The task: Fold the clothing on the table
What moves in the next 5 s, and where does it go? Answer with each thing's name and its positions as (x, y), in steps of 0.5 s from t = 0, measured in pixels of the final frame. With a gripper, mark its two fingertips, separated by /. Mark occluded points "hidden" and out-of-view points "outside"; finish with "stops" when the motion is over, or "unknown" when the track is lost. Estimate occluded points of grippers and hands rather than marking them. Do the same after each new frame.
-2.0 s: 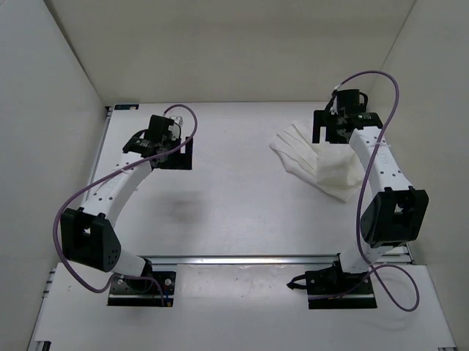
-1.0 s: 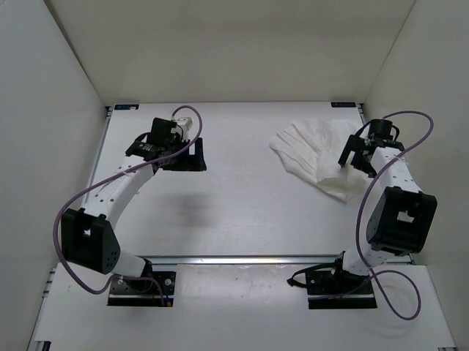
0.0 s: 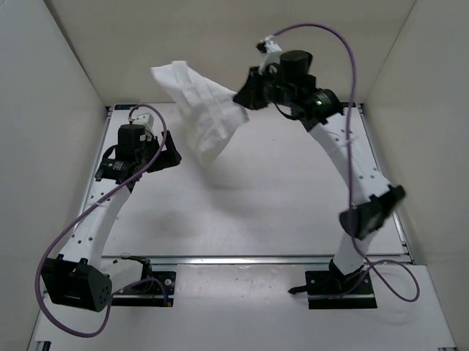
white pleated skirt: (204, 110) (244, 195) (240, 181) (259, 83) (272, 179) (253, 178) (251, 178) (251, 178) (251, 178) (256, 178) (259, 180)
robot's left gripper: (157, 162)/(180, 157) (163, 165)/(186, 161) (166, 162)/(188, 159) (159, 158)/(182, 154) (163, 159)/(186, 155) (170, 162)/(192, 160) (174, 187)/(194, 184) (181, 195)/(196, 191) (183, 193)/(196, 190) (194, 192)/(194, 192) (198, 207)/(198, 207)
robot's right gripper: (235, 97)/(236, 97) (285, 190)/(287, 190) (238, 113)/(239, 112) (276, 128)/(277, 128) (233, 182)/(234, 182) (231, 168)/(248, 164) (276, 178)/(295, 180) (265, 203)/(284, 205) (266, 215)/(285, 220) (264, 216)/(282, 222) (267, 219)/(283, 225)

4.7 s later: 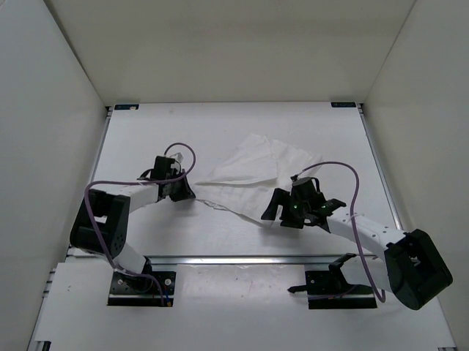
white pleated skirt: (259, 178) (260, 181) (262, 152) (263, 114) (262, 98) (253, 123) (244, 149) (241, 160) (248, 140) (245, 140) (242, 141)
robot's left gripper: (195, 196)/(195, 196) (199, 210)/(199, 210) (200, 211)/(200, 211) (210, 175)/(210, 175) (190, 79)/(190, 79) (197, 201)/(197, 201) (195, 214)/(195, 214) (195, 155)/(195, 155) (188, 147)/(206, 139) (198, 161)/(216, 154) (199, 174)/(210, 161)
robot's right gripper: (263, 217)/(281, 223) (270, 220)/(283, 226) (276, 224)/(278, 224) (290, 176)/(291, 176) (300, 81)/(302, 81) (286, 201)/(287, 201) (284, 211)/(285, 211) (285, 143)/(286, 143) (283, 126)/(302, 129) (277, 131)/(296, 134) (268, 141)/(284, 147)

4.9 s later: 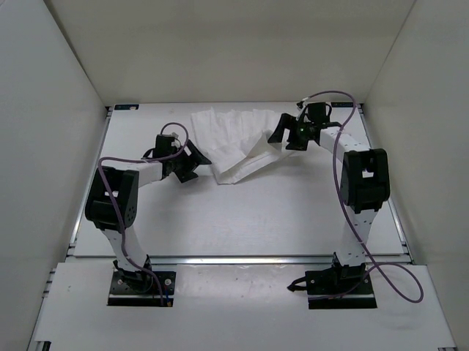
white pleated skirt: (243, 141) (241, 142) (242, 144) (248, 155) (246, 170) (236, 179) (233, 182) (234, 183) (236, 184) stops
robot's left gripper: (198, 175)/(211, 163) (217, 171)/(227, 159) (219, 174)/(219, 174) (208, 180)/(208, 180) (202, 196)/(202, 196) (193, 213)/(193, 213) (195, 220)/(195, 220) (192, 217)/(192, 217) (187, 223)/(202, 212) (193, 227)/(201, 222) (194, 225)/(194, 225)
robot's right gripper: (269, 141)/(286, 147) (265, 144)/(278, 149) (273, 153)/(274, 153) (279, 181)/(285, 183) (281, 193)/(298, 200) (275, 208)/(285, 212) (267, 210)/(273, 212) (276, 213)/(277, 214) (276, 218)/(277, 218) stops

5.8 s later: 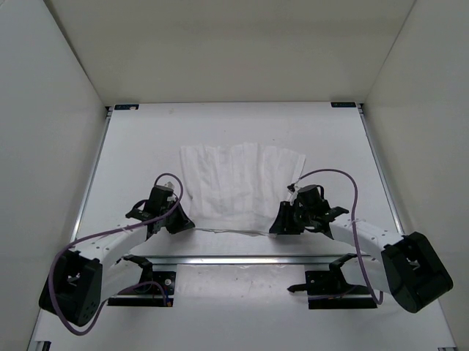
white pleated skirt: (239, 187) (237, 183) (238, 168) (246, 115) (240, 156) (238, 166) (240, 139) (240, 122) (239, 147) (232, 175) (227, 191)
robot's left gripper: (194, 225)/(194, 225) (190, 215)/(190, 215) (187, 196)/(187, 196) (200, 101)/(200, 101) (195, 190)/(195, 190) (188, 184)/(188, 184) (200, 149)/(200, 149) (202, 119)/(202, 119) (190, 94)/(190, 94) (182, 200)/(182, 200) (174, 184)/(193, 177)
robot's right gripper: (271, 231)/(276, 232) (275, 227)/(276, 227) (278, 192)/(280, 192) (288, 94)/(290, 94) (284, 188)/(286, 188) (279, 175)/(281, 174) (274, 123)/(275, 123) (282, 111)/(284, 111) (294, 96)/(296, 96) (278, 205)/(279, 205) (263, 159)/(283, 161)

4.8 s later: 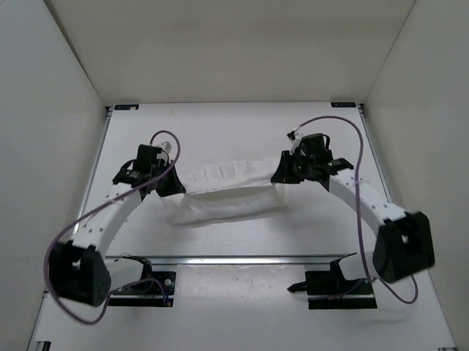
white pleated skirt: (227, 192) (227, 190) (227, 190) (227, 190) (227, 190) (228, 189) (229, 187) (236, 182) (236, 183) (232, 185) (231, 181)
robot's left gripper: (184, 190)/(184, 190) (173, 163)/(187, 159) (201, 195)/(201, 195) (195, 215)/(195, 215) (195, 189)/(195, 189) (195, 202)/(195, 202) (196, 206)/(196, 206) (210, 205)/(210, 205) (234, 200)/(234, 200) (237, 196)/(237, 196) (223, 192)/(223, 192)
robot's right gripper: (272, 179)/(275, 179) (271, 148)/(288, 148) (262, 178)/(263, 178) (257, 187)/(258, 187) (263, 164)/(274, 164) (270, 192)/(289, 194) (264, 188)/(280, 189) (277, 181)/(279, 181) (252, 160)/(253, 160) (227, 192)/(240, 188) (263, 133)/(269, 133)

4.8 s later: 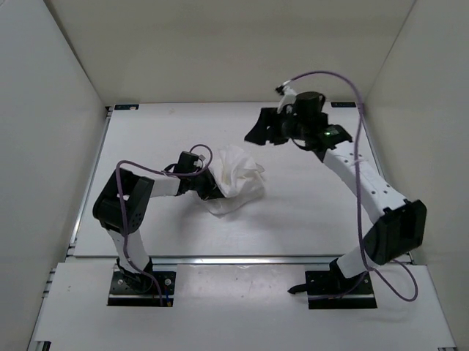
white pleated skirt: (232, 181) (230, 181) (229, 180) (229, 179) (228, 179) (226, 180) (225, 179) (227, 183) (232, 186) (235, 184) (235, 191)
robot's left gripper: (227, 195)/(227, 195) (213, 194)/(213, 194) (210, 201)/(210, 201) (205, 199)/(205, 199) (203, 203)/(203, 203) (198, 200)/(198, 200) (207, 174)/(207, 174) (231, 183)/(231, 183) (224, 209)/(224, 209) (220, 216)/(220, 216) (223, 177)/(223, 177)
robot's right gripper: (244, 139)/(258, 138) (255, 183)/(262, 183) (240, 159)/(249, 157) (236, 163)/(251, 159) (231, 160)/(232, 160) (194, 172)/(205, 167) (251, 147)/(253, 147) (235, 180)/(236, 180) (238, 190)/(241, 190) (256, 169)/(260, 169) (250, 182)/(251, 182)

